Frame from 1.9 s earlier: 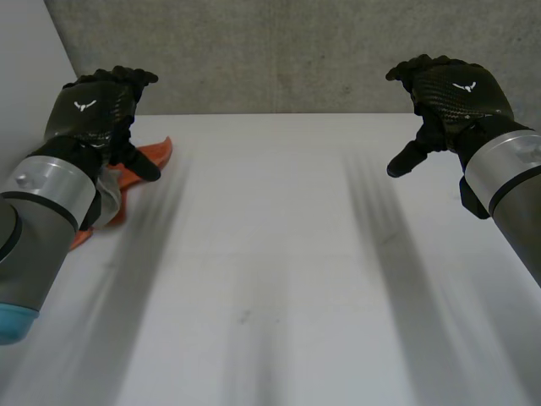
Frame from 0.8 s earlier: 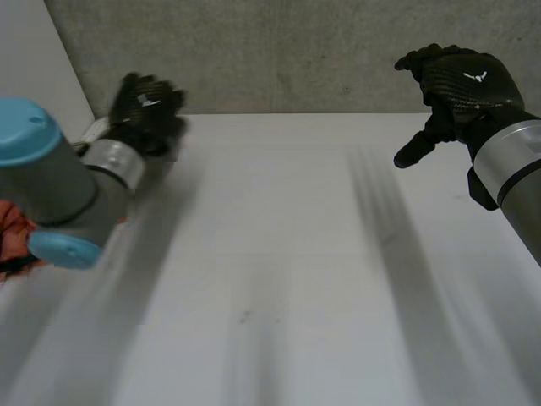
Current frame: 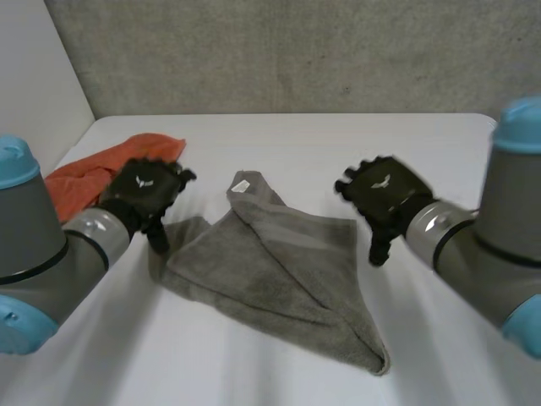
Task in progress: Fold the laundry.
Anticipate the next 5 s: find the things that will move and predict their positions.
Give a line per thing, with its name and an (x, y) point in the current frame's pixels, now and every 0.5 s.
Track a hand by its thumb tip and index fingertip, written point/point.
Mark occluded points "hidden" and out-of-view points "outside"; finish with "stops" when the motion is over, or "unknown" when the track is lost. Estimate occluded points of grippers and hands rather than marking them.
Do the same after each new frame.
gray towel: (270, 271) (270, 271) (281, 265) (296, 276) (310, 286) (319, 277) (322, 261) (305, 215) (287, 169) (299, 247) (311, 261)
left robot hand: (161, 250)/(193, 176) (133, 289)/(153, 219) (136, 277)/(157, 204) (160, 261)/(187, 193) (188, 248)/(220, 185) (209, 250)/(240, 185) (225, 248)/(254, 184) (221, 227)/(245, 176) (216, 206)/(235, 169) (183, 266)/(205, 207) (173, 287)/(195, 228)
right robot hand: (376, 261)/(337, 186) (269, 260)/(232, 202) (359, 229)/(329, 198) (371, 236)/(340, 193) (366, 247)/(333, 189) (373, 240)/(337, 190) (378, 235)/(341, 191) (373, 236)/(342, 197) (369, 237)/(342, 202) (406, 253)/(363, 186) (418, 244)/(385, 190)

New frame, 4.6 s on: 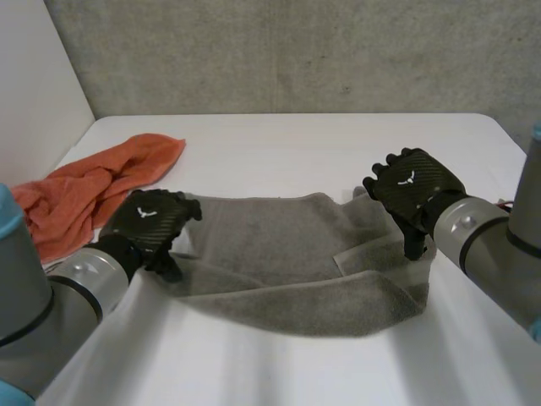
gray towel: (302, 262) (313, 260) (325, 259) (331, 257) (339, 254) (346, 250) (342, 248) (338, 243) (314, 217) (295, 174) (291, 101)
left robot hand: (176, 278)/(199, 214) (172, 289)/(194, 232) (168, 300)/(190, 249) (181, 298)/(203, 252) (192, 280)/(211, 244) (191, 255)/(208, 228) (184, 233)/(203, 201) (176, 224)/(194, 191) (146, 180)/(161, 144) (118, 118)/(130, 85) (114, 55)/(126, 38)
right robot hand: (413, 256)/(367, 183) (419, 241)/(389, 192) (425, 226)/(411, 202) (447, 237)/(437, 221) (479, 235)/(474, 215) (504, 246)/(494, 216) (501, 273)/(472, 214) (472, 245)/(449, 199) (505, 170)/(489, 138) (531, 110)/(522, 89) outside

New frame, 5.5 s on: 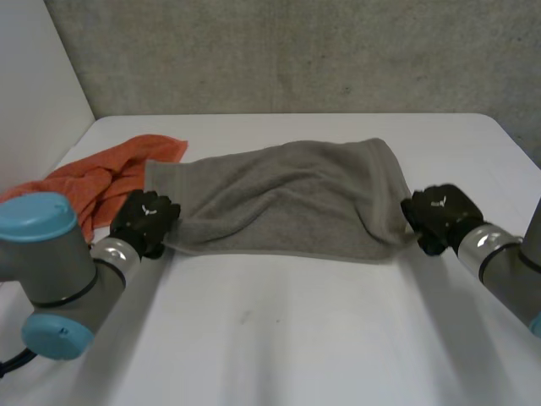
gray towel: (285, 201) (292, 209) (296, 220) (309, 226) (321, 233) (321, 238) (321, 239) (381, 251) (342, 240) (325, 251) (325, 251)
left robot hand: (158, 252)/(173, 227) (129, 256)/(142, 226) (115, 256)/(135, 222) (140, 225)/(157, 197) (166, 195)/(179, 173) (159, 247)/(181, 183) (161, 264)/(186, 192) (162, 264)/(187, 191) (173, 257)/(199, 182) (226, 254)/(258, 178) (221, 251)/(253, 174)
right robot hand: (425, 247)/(409, 221) (463, 244)/(449, 217) (507, 256)/(482, 228) (490, 227)/(469, 200) (473, 198)/(456, 172) (487, 259)/(464, 205) (492, 267)/(477, 236) outside (341, 231)/(303, 185) (404, 277)/(377, 215) (418, 286)/(404, 252)

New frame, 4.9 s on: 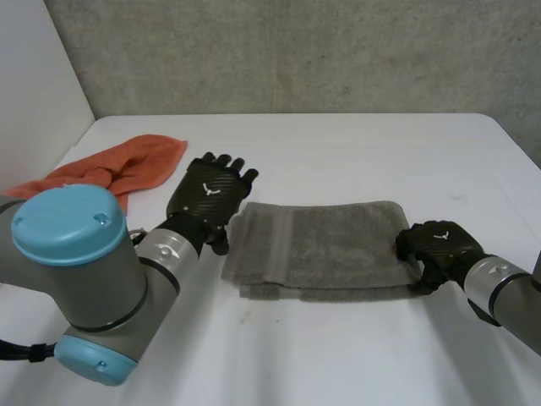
gray towel: (325, 251) (325, 251) (325, 251) (327, 251) (336, 252) (292, 258) (296, 260) (296, 260) (296, 260) (316, 242) (335, 225)
left robot hand: (221, 250)/(254, 173) (217, 253)/(248, 177) (202, 247)/(228, 169) (195, 249)/(220, 169) (195, 252)/(221, 173) (183, 227)/(201, 145) (260, 277)/(280, 200) (252, 297)/(271, 223) (251, 202)/(292, 104) (251, 210)/(290, 116) (251, 218)/(289, 127)
right robot hand: (415, 289)/(401, 255) (432, 271)/(418, 242) (392, 253)/(378, 204) (419, 280)/(401, 232) (429, 270)/(418, 244) (276, 305)/(227, 253) (329, 267)/(306, 205) (336, 278)/(311, 217) (366, 291)/(356, 219) (376, 250)/(365, 197) (386, 208)/(373, 175)

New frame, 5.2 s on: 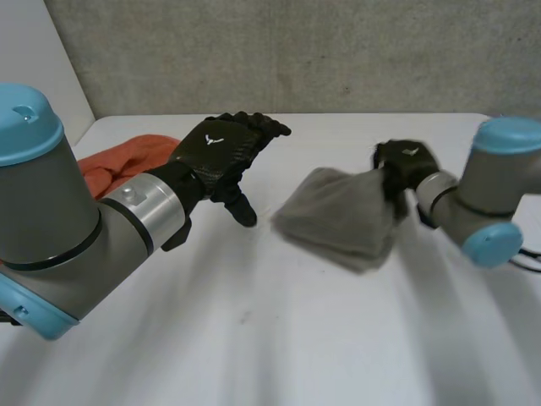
gray towel: (343, 218) (436, 203) (510, 190) stops
orange towel: (83, 200) (83, 200) (83, 200) (83, 200) (85, 201) (91, 201) (226, 232) (226, 232) (221, 225) (210, 224) (199, 231)
left robot hand: (251, 222)/(288, 132) (254, 223)/(292, 135) (238, 220)/(272, 134) (140, 195)/(163, 117) (87, 177)/(102, 115) (101, 167)/(113, 133) (160, 216)/(183, 141) (156, 249)/(182, 185) (153, 210)/(180, 153) (145, 174)/(173, 121) (130, 153)/(156, 97)
right robot hand: (390, 192)/(377, 167) outside outside outside (411, 200)/(380, 126) (377, 274)/(336, 198) (398, 264)/(365, 189) (319, 271)/(282, 204) (296, 246)/(254, 187) (277, 233)/(236, 188) (310, 261)/(275, 222)

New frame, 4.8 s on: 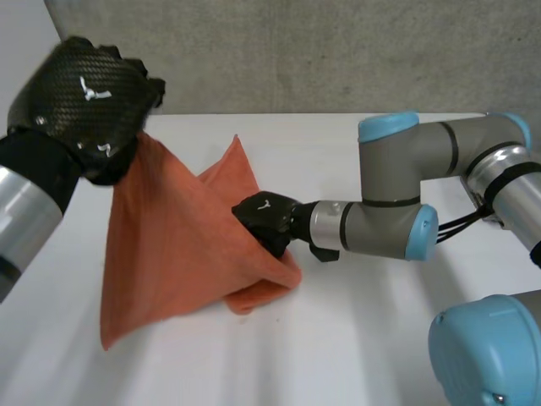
orange towel: (191, 237) (211, 222) (197, 216) (251, 223) (275, 232) (254, 244) (249, 222) (256, 87) (260, 109) (263, 177) (264, 205)
left robot hand: (129, 159)/(156, 101) (132, 144)/(155, 91) (121, 127)/(144, 72) (131, 119)/(147, 75) (130, 109)/(142, 71) (112, 97)/(122, 58) (93, 76)/(99, 39) (68, 45)/(70, 13) (88, 114)/(93, 74) (119, 209)/(128, 158) (130, 234)/(137, 206)
right robot hand: (276, 255)/(248, 230) (363, 270)/(317, 211) (292, 284)/(261, 217) (328, 276)/(294, 227) (358, 270)/(322, 227) (377, 268)/(343, 213) (393, 181)/(375, 155) (433, 74)/(425, 49) (429, 127)/(417, 99) (414, 221)/(395, 191) (409, 256)/(388, 226)

